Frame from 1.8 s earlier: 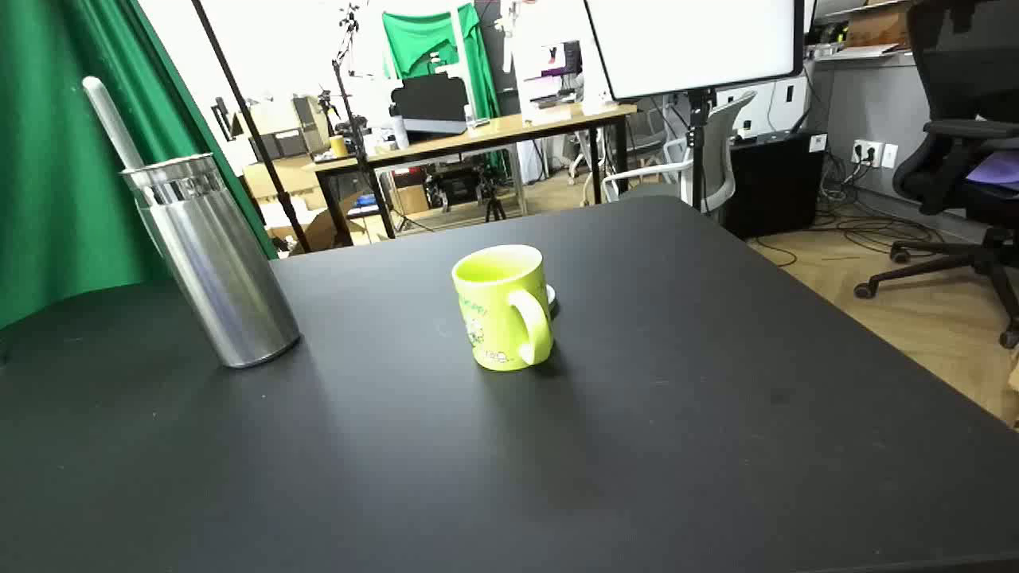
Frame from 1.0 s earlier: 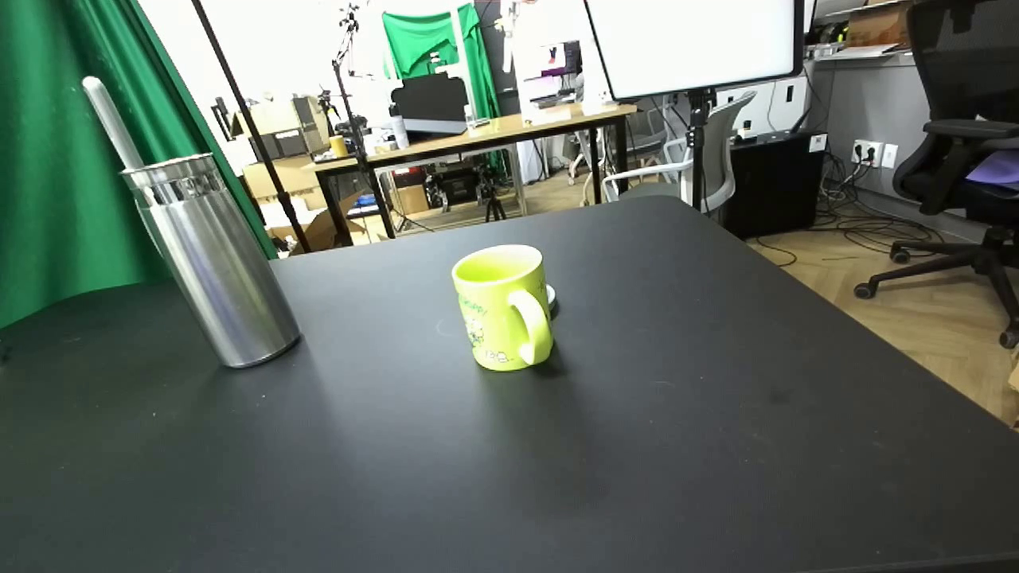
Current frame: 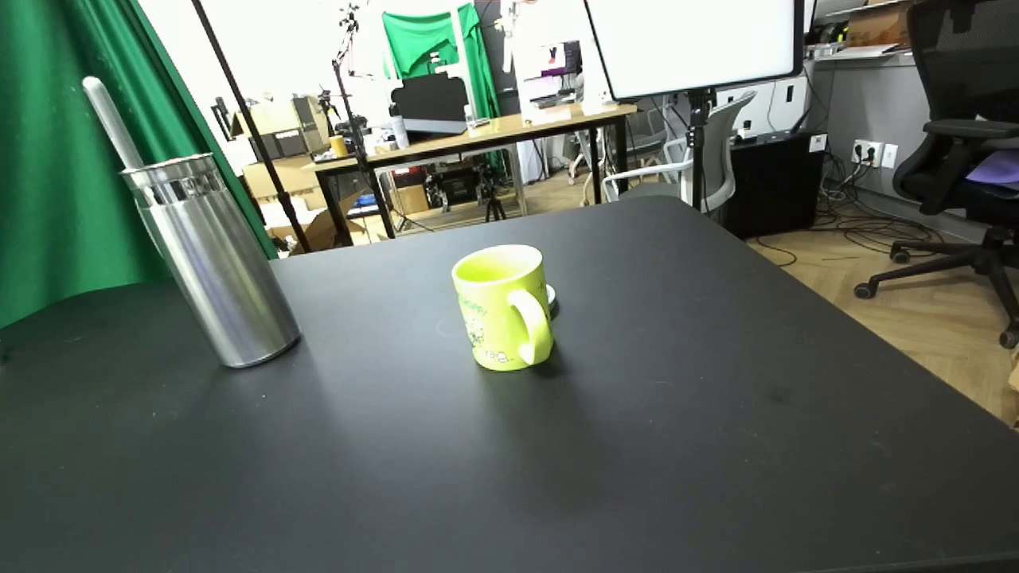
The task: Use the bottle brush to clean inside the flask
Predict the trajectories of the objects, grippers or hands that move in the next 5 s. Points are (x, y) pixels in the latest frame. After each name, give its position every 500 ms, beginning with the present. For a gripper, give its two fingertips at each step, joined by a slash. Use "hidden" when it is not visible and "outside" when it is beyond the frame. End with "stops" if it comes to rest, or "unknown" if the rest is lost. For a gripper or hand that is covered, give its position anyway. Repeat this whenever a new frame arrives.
black robot gripper: outside outside outside outside outside outside (2, 50)/(132, 49) (19, 79)/(153, 78) (28, 96)/(163, 93) (30, 100)/(152, 94) (48, 106)/(129, 101)

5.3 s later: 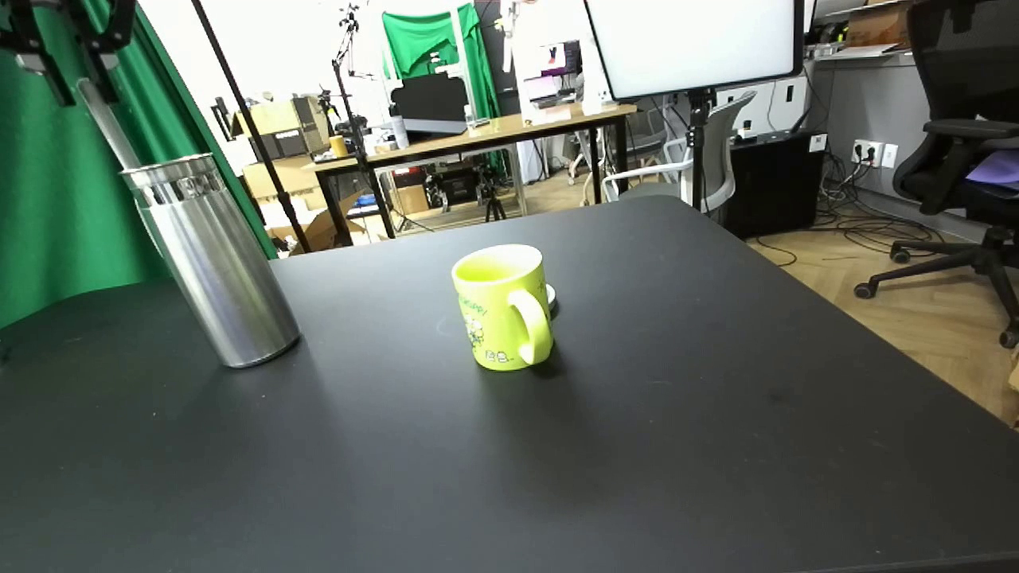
white bottle brush with grey handle: (170, 215) (166, 198) (151, 157) (136, 113) (150, 133) (163, 160) (159, 157) (164, 172) (171, 209) (163, 173) (109, 74)
black robot gripper: (68, 107)/(111, 103) (76, 80)/(101, 77) (59, 46)/(83, 44) (41, 11)/(64, 11) (56, 7)/(79, 7) (75, 33)/(98, 32) (71, 27)/(95, 24) (77, 46)/(102, 44) (99, 100)/(123, 100) (69, 56)/(95, 56) (8, 7)/(23, 7)

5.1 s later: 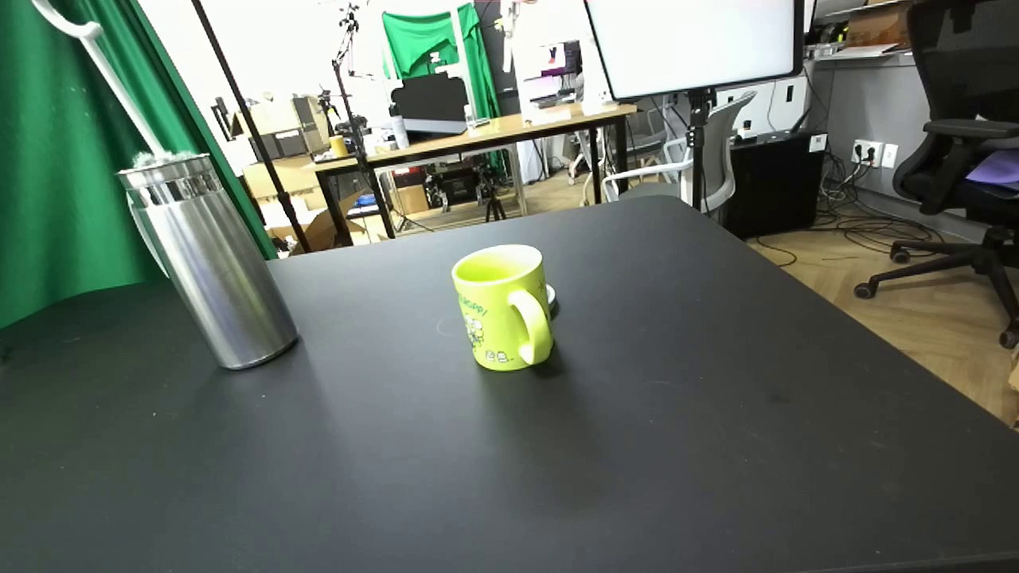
white bottle brush with grey handle: (102, 61) (147, 131) (143, 122) (127, 94) (117, 75) (143, 118) (161, 186) (152, 160) (129, 105) (138, 125) (154, 181)
black robot gripper: (0, 0)/(13, 0) (58, 11)/(82, 9) (52, 9)/(78, 8) (29, 4)/(56, 4) (13, 0)/(40, 0) (42, 4)/(69, 4) (76, 61)/(105, 61) (57, 30)/(86, 30) (16, 3)/(46, 3) (30, 1)/(60, 1) (76, 52)/(106, 54)

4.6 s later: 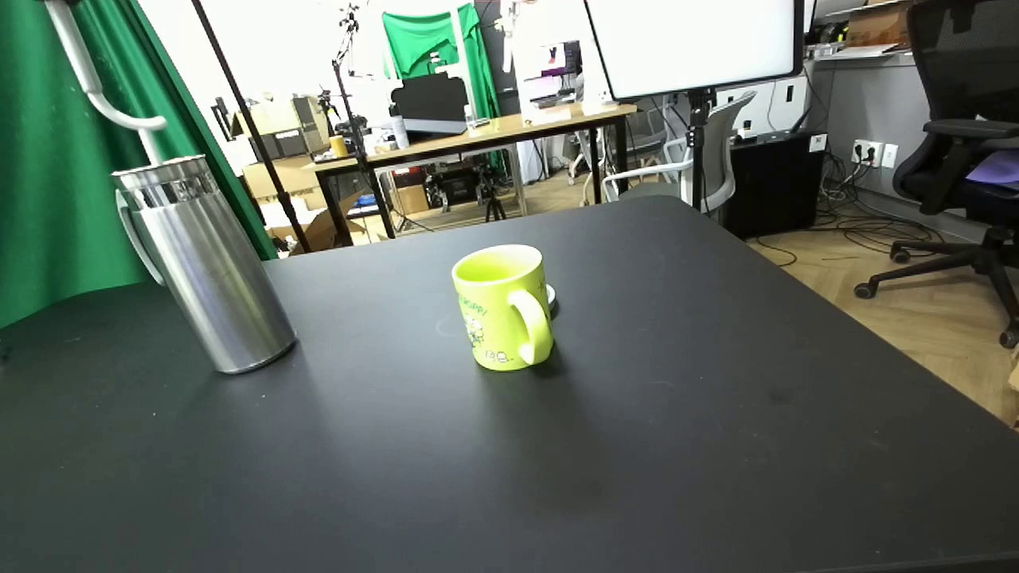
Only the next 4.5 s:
white bottle brush with grey handle: (145, 138) (157, 192) (125, 135) (94, 78) (123, 146) (150, 210) (145, 205) (121, 156) (95, 139) (92, 178)
stainless steel flask: (205, 264) (195, 269) (194, 269) (194, 269) (186, 274) (178, 279) (177, 279) (175, 279) (164, 281) (138, 290)
black robot gripper: (40, 2)/(70, 2) (84, 64)/(115, 67) (44, 34)/(63, 36) (3, 3)/(12, 3) (48, 41)/(68, 43) (91, 76)/(121, 81) (82, 70)/(113, 76) (30, 13)/(61, 19) (0, 4)/(23, 5) (2, 30)/(37, 37)

